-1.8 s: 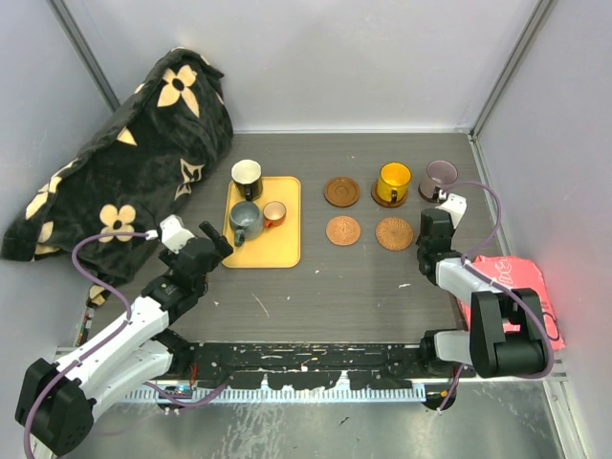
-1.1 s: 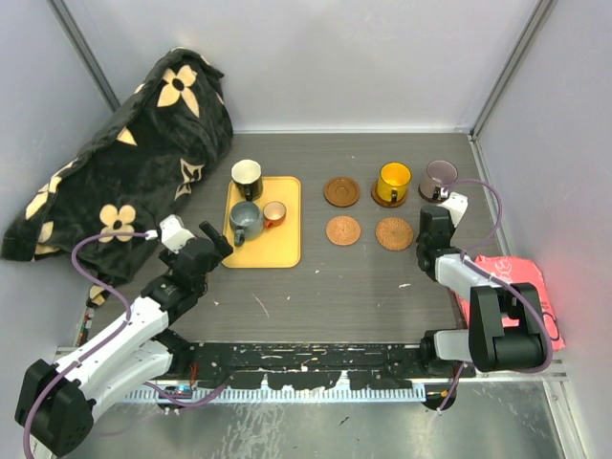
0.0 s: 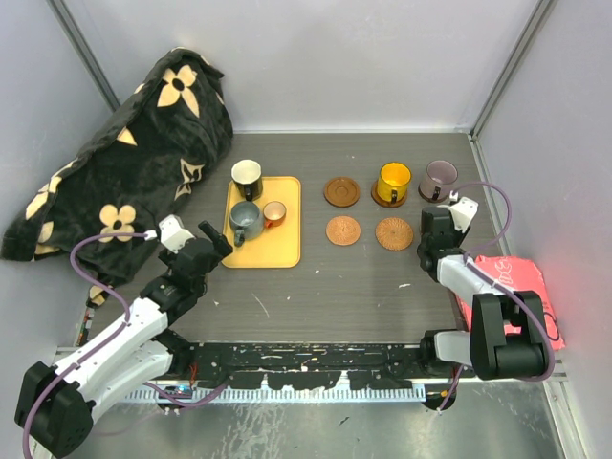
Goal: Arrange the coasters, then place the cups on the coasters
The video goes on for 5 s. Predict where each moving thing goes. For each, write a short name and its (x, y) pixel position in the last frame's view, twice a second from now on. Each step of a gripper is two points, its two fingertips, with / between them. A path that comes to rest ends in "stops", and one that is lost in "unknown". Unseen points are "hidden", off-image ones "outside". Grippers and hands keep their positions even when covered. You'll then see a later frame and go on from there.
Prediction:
robot's right gripper: (441, 236)/(452, 242) (437, 222)/(447, 228) (400, 220)/(412, 224) (314, 226)/(326, 225) (276, 218)/(287, 217) (263, 223)/(274, 221) (265, 226)/(276, 224) (275, 225)/(285, 223) (277, 225)/(287, 223) (277, 222)/(286, 220) (278, 217)/(283, 216)

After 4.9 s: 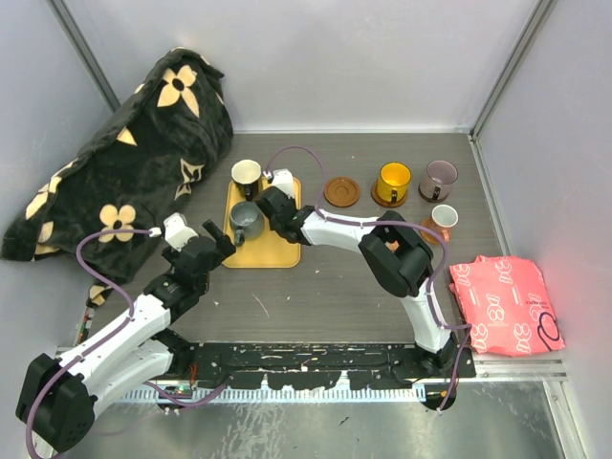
robot's right gripper: (277, 218)/(284, 217) (279, 217)/(283, 216) (281, 215)/(286, 214) (305, 220)/(310, 219) (360, 233)/(365, 232) (389, 239)/(394, 239) (391, 238)/(396, 238) (393, 240)/(398, 241) (392, 240)/(398, 241) (392, 240)/(402, 242) (377, 225)/(388, 228)

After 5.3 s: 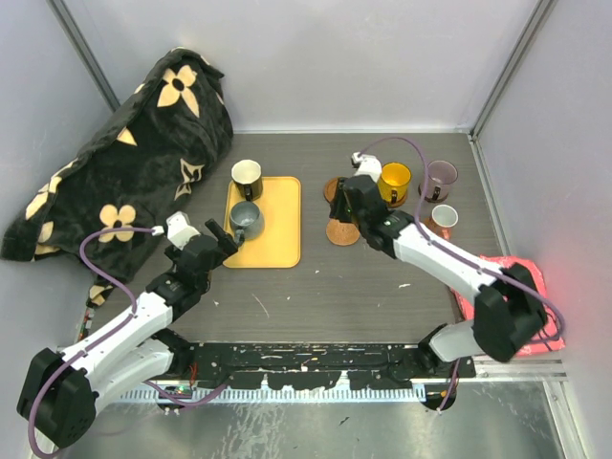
black mug with cream interior: (247, 180) (247, 180) (247, 180) (247, 180) (247, 180) (249, 179) (251, 178) (257, 180) (266, 184) (274, 189) (275, 189)
robot's right gripper: (332, 204)/(344, 205) (269, 190)/(281, 189) (250, 192)/(261, 191) (244, 195)/(255, 193) (248, 195)/(260, 193) (253, 192)/(264, 190) (255, 193)/(260, 192) (257, 195)/(262, 194) (268, 201)/(273, 200) (277, 207)/(282, 205) (278, 206)/(283, 205)

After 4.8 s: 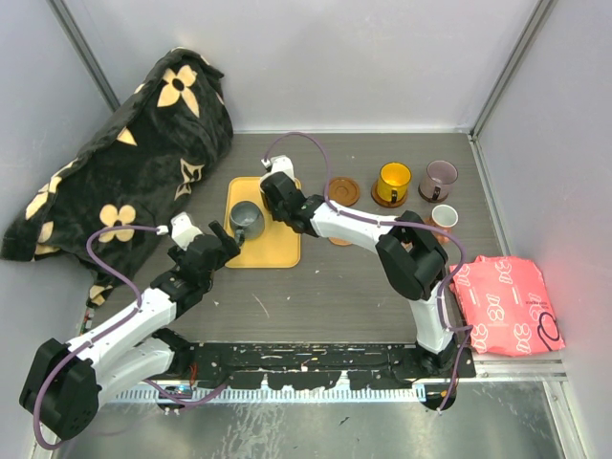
black mug with cream interior: (274, 189) (275, 189) (275, 189) hidden hidden hidden (340, 181) stops
robot's right gripper: (277, 207)/(283, 205) (276, 206)/(286, 203) (276, 206)/(285, 204) (278, 207)/(283, 205) (289, 211)/(294, 210) (310, 203)/(316, 202) (340, 196)/(345, 196) (341, 188)/(347, 188) stops

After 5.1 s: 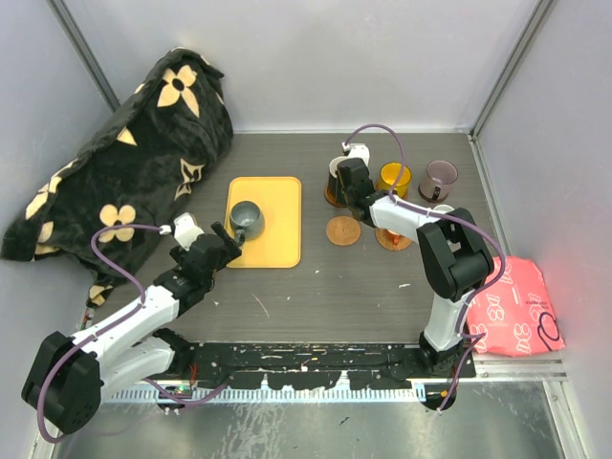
gray mug: (246, 220) (246, 220) (246, 220) (246, 220) (247, 219) (248, 218) (249, 218) (249, 218) (255, 221) (269, 225) (290, 225)
robot's left gripper: (204, 257)/(232, 240) (205, 257)/(232, 240) (204, 257)/(232, 240) (205, 256)/(233, 240) (208, 253)/(238, 241) (213, 244)/(245, 237) (227, 236)/(257, 234) (240, 233)/(250, 233) (244, 232)/(248, 232) (262, 241)/(266, 242) (282, 243)/(286, 244)
robot's right gripper: (341, 191)/(347, 191) (340, 190)/(349, 190) (341, 191)/(353, 192) (345, 198)/(364, 199) (354, 210)/(386, 213) (360, 225)/(391, 228) (361, 229)/(392, 233) (361, 232)/(391, 236) (362, 234)/(392, 238) (365, 235)/(394, 241) (370, 234)/(400, 241)

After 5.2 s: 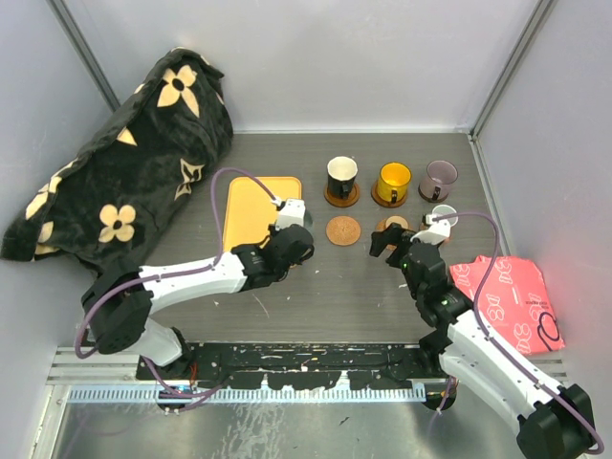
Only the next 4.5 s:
gray mug: (297, 226) hidden hidden (344, 226) stops
robot's left gripper: (291, 242)/(295, 243) (319, 242)/(323, 243) (342, 235)/(346, 236) (342, 238)/(346, 239) (341, 240)/(345, 240) (338, 238)/(346, 239) (332, 237)/(350, 239) (327, 230)/(352, 233) (305, 227)/(341, 233) (282, 233)/(318, 240)
robot's right gripper: (374, 233)/(404, 242) (382, 233)/(412, 244) (392, 235)/(421, 249) stops

